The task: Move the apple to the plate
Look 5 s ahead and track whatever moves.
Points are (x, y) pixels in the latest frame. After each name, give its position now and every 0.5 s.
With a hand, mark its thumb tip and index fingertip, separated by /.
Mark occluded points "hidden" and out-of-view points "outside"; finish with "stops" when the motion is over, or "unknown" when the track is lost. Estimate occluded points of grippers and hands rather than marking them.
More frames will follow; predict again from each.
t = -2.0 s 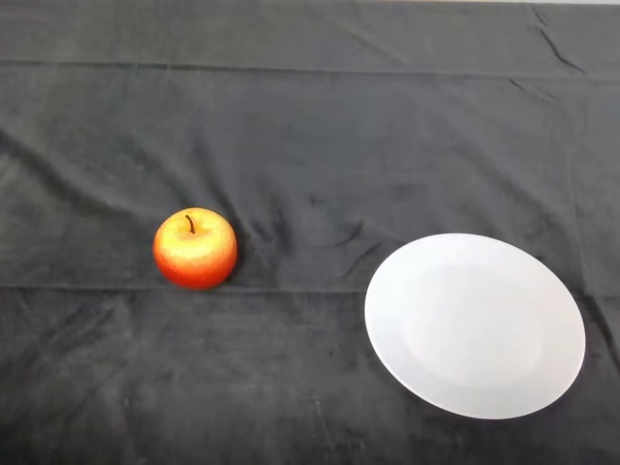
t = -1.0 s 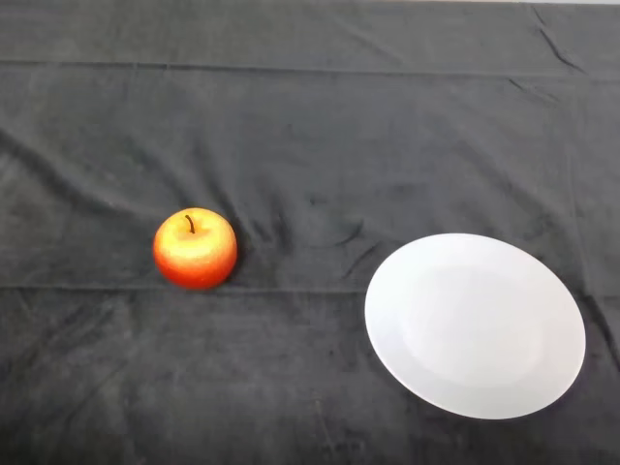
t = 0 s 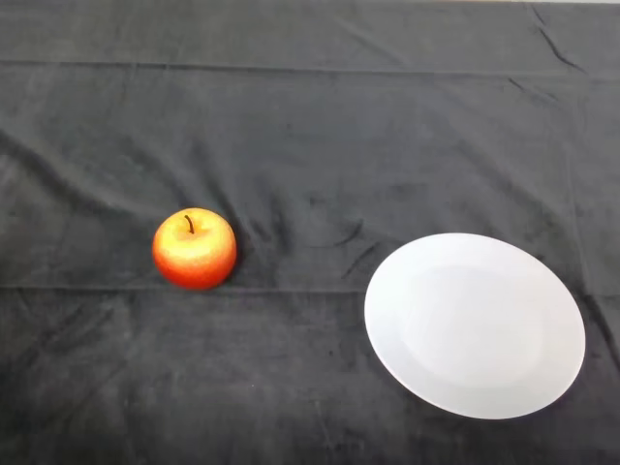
red and yellow apple: (195, 248) (195, 248) (195, 248) (195, 248) (195, 248) (209, 259) (217, 262) (272, 266) (340, 245) (433, 280) (453, 329)
black robot hand: outside (29, 240)/(0, 155) (120, 258)/(0, 147) (184, 283)/(70, 154) (233, 307)/(147, 164) (243, 287)/(230, 204) (250, 293)/(240, 208) (303, 308)/(301, 215) (363, 298)/(379, 193) (444, 344)/(492, 239) (458, 391)/(519, 299)

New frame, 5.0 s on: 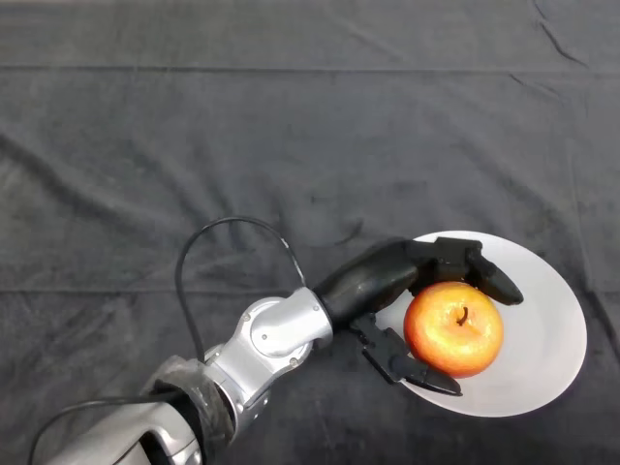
red and yellow apple: (453, 329) (447, 332) (443, 321) stops
black robot hand: (458, 391)/(519, 299) (450, 394)/(505, 241) (439, 407)/(488, 216) (417, 402)/(467, 209) (370, 339)/(396, 134) (297, 311)/(283, 103) (207, 276)/(138, 80) (146, 245)/(28, 71) (73, 226)/(0, 82) outside outside

